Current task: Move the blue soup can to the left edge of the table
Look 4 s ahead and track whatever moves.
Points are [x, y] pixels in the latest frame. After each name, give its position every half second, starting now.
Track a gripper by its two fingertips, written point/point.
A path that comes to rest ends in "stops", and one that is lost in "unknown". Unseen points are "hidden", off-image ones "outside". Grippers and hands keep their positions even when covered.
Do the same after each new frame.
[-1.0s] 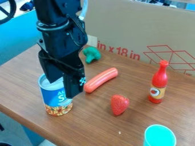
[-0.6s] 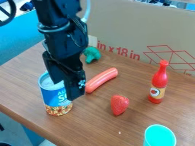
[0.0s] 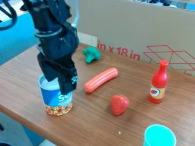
blue soup can: [56, 94] [55, 94] [49, 93] [43, 91] [15, 84] [3, 77] [3, 78] [6, 81] [8, 82]
black robot gripper: [52, 79]/[67, 92] [50, 83]/[67, 95] [42, 81]/[58, 93] [33, 79]/[50, 90] [7, 72]/[22, 81] [1, 64]/[7, 73] [0, 60]/[4, 68] [0, 56]/[4, 64] [0, 54]/[5, 62]

